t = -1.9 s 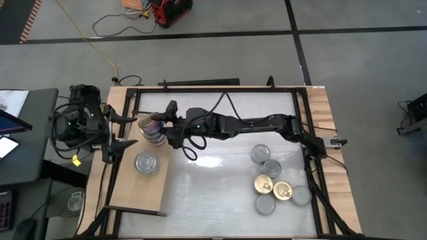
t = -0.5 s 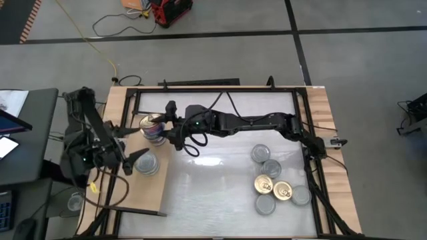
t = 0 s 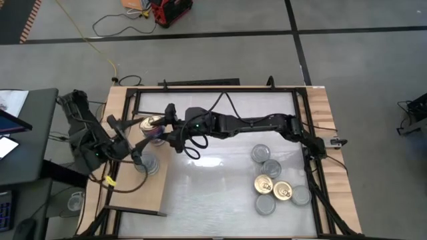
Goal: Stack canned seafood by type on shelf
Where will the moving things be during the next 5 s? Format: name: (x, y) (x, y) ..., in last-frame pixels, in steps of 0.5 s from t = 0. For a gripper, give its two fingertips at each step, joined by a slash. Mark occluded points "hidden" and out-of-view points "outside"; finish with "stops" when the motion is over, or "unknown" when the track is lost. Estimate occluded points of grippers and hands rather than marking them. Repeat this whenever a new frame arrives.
robot's left gripper: (145, 120)/(154, 135) (150, 119)/(158, 134) (149, 119)/(157, 133) (153, 127)/(159, 143) (156, 133)/(160, 150) (156, 140)/(156, 159) (156, 137)/(156, 155) (155, 136)/(156, 154) (155, 135)/(157, 153) (160, 131)/(162, 144) (171, 138)/(168, 141)
robot's right gripper: (155, 136)/(151, 124) (155, 140)/(150, 129) (155, 139)/(150, 128) (168, 148)/(163, 137) (210, 134)/(209, 122) (207, 131)/(201, 118) (201, 132)/(195, 118) (200, 132)/(196, 123) (205, 134)/(202, 127) (204, 123)/(203, 116) (198, 123)/(197, 119)

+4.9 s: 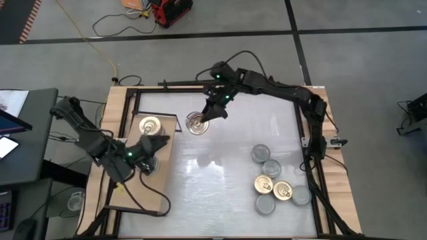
gold-lidded seafood can: (197, 123) (189, 136) (188, 139) (186, 141) (182, 143) (161, 136) (155, 127) (154, 125) (153, 126) stops
robot's left gripper: (170, 138)/(168, 142) (175, 141)/(170, 141) (181, 148)/(176, 146) (185, 145)/(181, 143) (181, 146)/(179, 147) (159, 135)/(160, 142) (152, 125)/(155, 133) stops
robot's right gripper: (201, 121)/(200, 117) (194, 134)/(192, 130) (190, 138)/(189, 134) (190, 139)/(189, 135) (190, 135)/(188, 130) (186, 128)/(182, 112) (169, 131)/(166, 116) (166, 127)/(164, 113) (164, 120)/(164, 105) (163, 121)/(162, 107) (162, 124)/(161, 109)

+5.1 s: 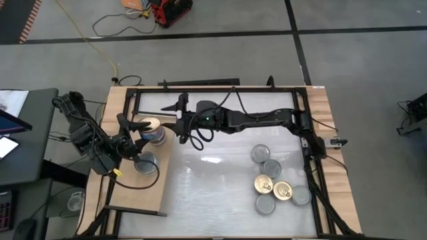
robot's left gripper: (151, 124)/(155, 135) (151, 124)/(155, 138) (151, 123)/(155, 137) (151, 123)/(155, 137) (151, 122)/(155, 137) (151, 122)/(155, 136) (150, 121)/(155, 135) (150, 122)/(155, 136) (157, 150)/(155, 165) (170, 160)/(166, 178) (180, 172)/(176, 190)
robot's right gripper: (162, 124)/(161, 109) (162, 123)/(162, 108) (160, 132)/(159, 116) (159, 128)/(159, 113) (161, 125)/(160, 110) (161, 130)/(158, 114) (161, 126)/(159, 110) (161, 129)/(159, 114) (177, 129)/(177, 112) (221, 151)/(222, 136) (241, 187)/(245, 174)

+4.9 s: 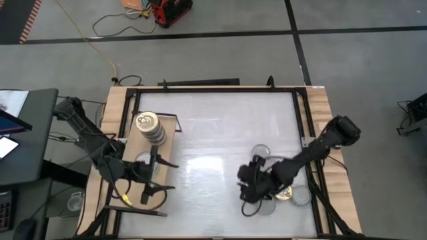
silver seafood can: (266, 204) hidden hidden hidden (246, 195) (238, 194) (236, 185) (234, 175) (229, 161) (225, 156) (223, 163)
gold-lidded seafood can: hidden (264, 184) (264, 183) hidden (244, 175) (244, 175) (245, 170) (247, 163) (248, 158) stops
robot's left gripper: (179, 169)/(175, 187) (183, 183)/(179, 201) (177, 181)/(173, 200) (176, 179)/(174, 198) (176, 180)/(173, 198) (176, 177)/(174, 195) stops
robot's right gripper: (238, 183)/(243, 169) (259, 194)/(265, 183) (252, 195)/(256, 184) (232, 174)/(235, 162) (236, 206)/(236, 193) (238, 204)/(237, 198) (241, 200)/(241, 200) (237, 193)/(237, 192) (230, 165)/(230, 164) (225, 166)/(225, 165) (226, 169)/(226, 169)

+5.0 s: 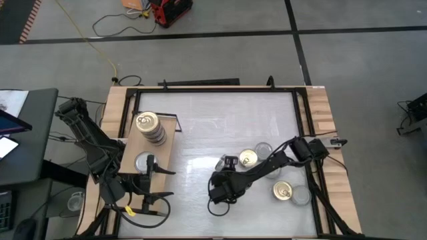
silver seafood can: (223, 163) (222, 165) hidden hidden hidden hidden (204, 153) (195, 153) (193, 154) (191, 153) (187, 157)
robot's left gripper: (175, 175)/(174, 193) (175, 176)/(173, 193) (173, 176)/(170, 193) (172, 159)/(169, 176) (170, 161)/(167, 178) (169, 160)/(166, 175) (172, 166)/(168, 171) (183, 160)/(179, 158) (189, 160)/(184, 157) (191, 158)/(188, 156) (186, 160)/(185, 160)
robot's right gripper: (226, 169)/(226, 168) (227, 177)/(227, 172) (225, 174)/(219, 158) (225, 168)/(218, 155) (227, 170)/(220, 158) (227, 164)/(224, 159) (214, 159)/(212, 156) (198, 150)/(194, 149) (195, 150)/(192, 149) (193, 148)/(190, 147) (192, 146)/(186, 143)

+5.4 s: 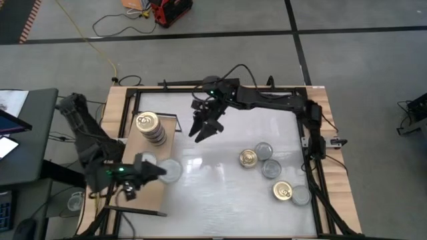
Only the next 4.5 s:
silver seafood can: (169, 171) (156, 172) (149, 172) (148, 171) (147, 168) (147, 166) (147, 165) (147, 163) stops
robot's left gripper: (166, 172)/(166, 175) (149, 171)/(149, 176) (145, 173)/(145, 180) (145, 171)/(144, 177) (144, 168)/(143, 174) (144, 166)/(143, 172) (144, 166)/(143, 172) (144, 160)/(143, 166) stops
robot's right gripper: (195, 142)/(189, 137) (180, 158)/(177, 137) (164, 175)/(162, 159) (160, 179)/(158, 163) (159, 177)/(157, 162) (159, 172)/(155, 158) (160, 167)/(155, 152) (161, 166)/(155, 151) (162, 169)/(156, 153) (157, 163)/(153, 148)

